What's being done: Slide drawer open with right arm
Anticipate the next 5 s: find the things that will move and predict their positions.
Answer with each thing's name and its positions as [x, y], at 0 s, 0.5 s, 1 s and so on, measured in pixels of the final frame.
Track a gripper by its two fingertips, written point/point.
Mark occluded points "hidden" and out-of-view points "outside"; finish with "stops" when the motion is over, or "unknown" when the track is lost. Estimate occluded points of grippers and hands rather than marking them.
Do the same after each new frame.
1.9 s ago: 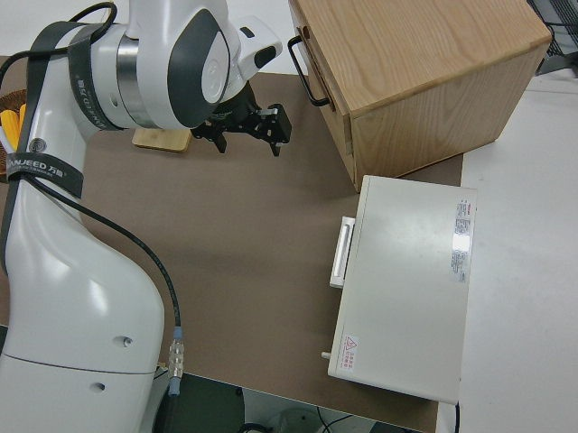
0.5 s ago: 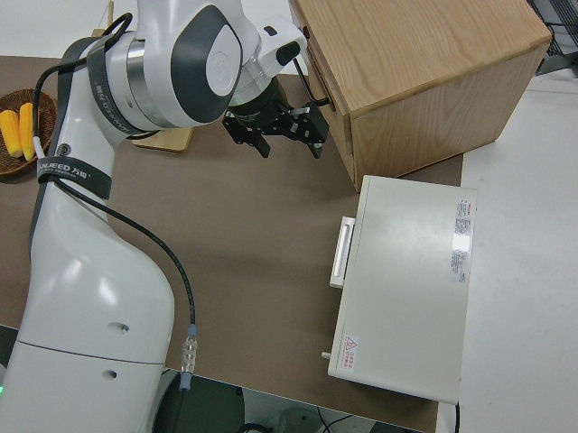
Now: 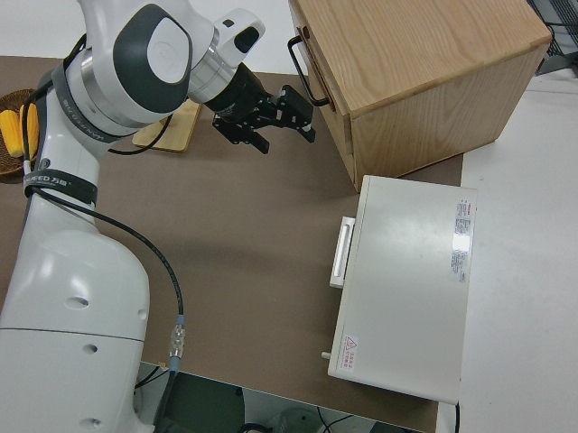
robot's right gripper: [315, 139]/[272, 150] [292, 128]/[261, 147] [297, 104]/[274, 131] [295, 86]/[285, 120] [291, 74]/[292, 108] [291, 65]/[297, 98] [290, 65]/[299, 97] [297, 47]/[305, 80] [295, 37]/[303, 70] [300, 44]/[304, 63] [303, 50]/[306, 61]

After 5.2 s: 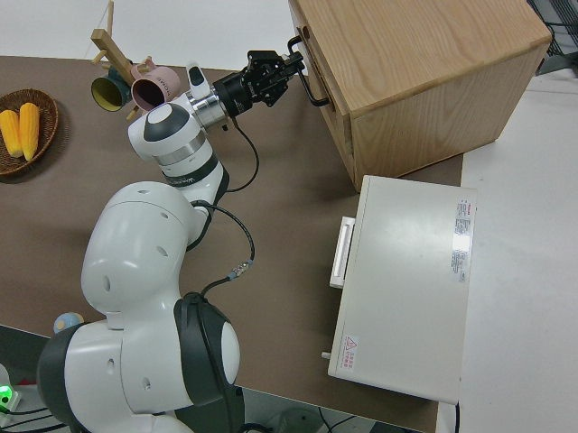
wooden drawer with black handle: [377, 56] [366, 61] [354, 66] [342, 72] [326, 79] [310, 87] [295, 93] [290, 96] [280, 101] [269, 106] [266, 107]
small green carton: hidden hidden hidden [333, 92] [316, 99] [300, 106] [285, 112] [279, 115] [268, 120] [256, 125] [252, 127]
robot's right gripper: [303, 54]/[305, 61] [299, 56]/[301, 62] [283, 63]/[284, 69] [256, 75]/[258, 81] [236, 84]/[239, 89] [213, 95]/[216, 100] [211, 98]/[214, 104] [209, 102]/[212, 107] [177, 113]/[180, 118] [176, 112]/[181, 119] [159, 102]/[178, 126]

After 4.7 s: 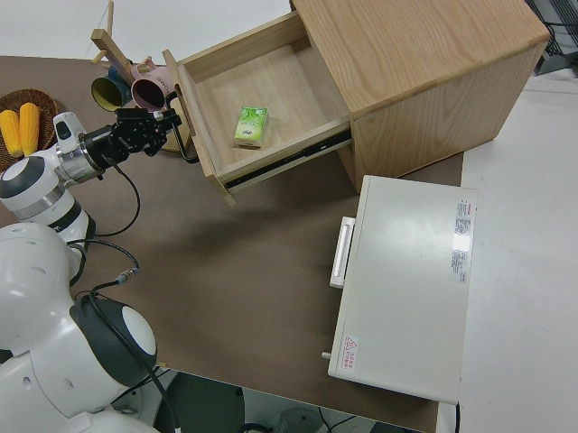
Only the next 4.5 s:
robot's right gripper: [173, 109]/[181, 120] [155, 102]/[175, 127] [156, 112]/[170, 135] [142, 119]/[149, 140] [148, 124]/[142, 142] [178, 133]/[152, 142] [199, 133]/[160, 131] [242, 133]/[196, 128] [267, 148]/[220, 141] [272, 151]/[224, 143]

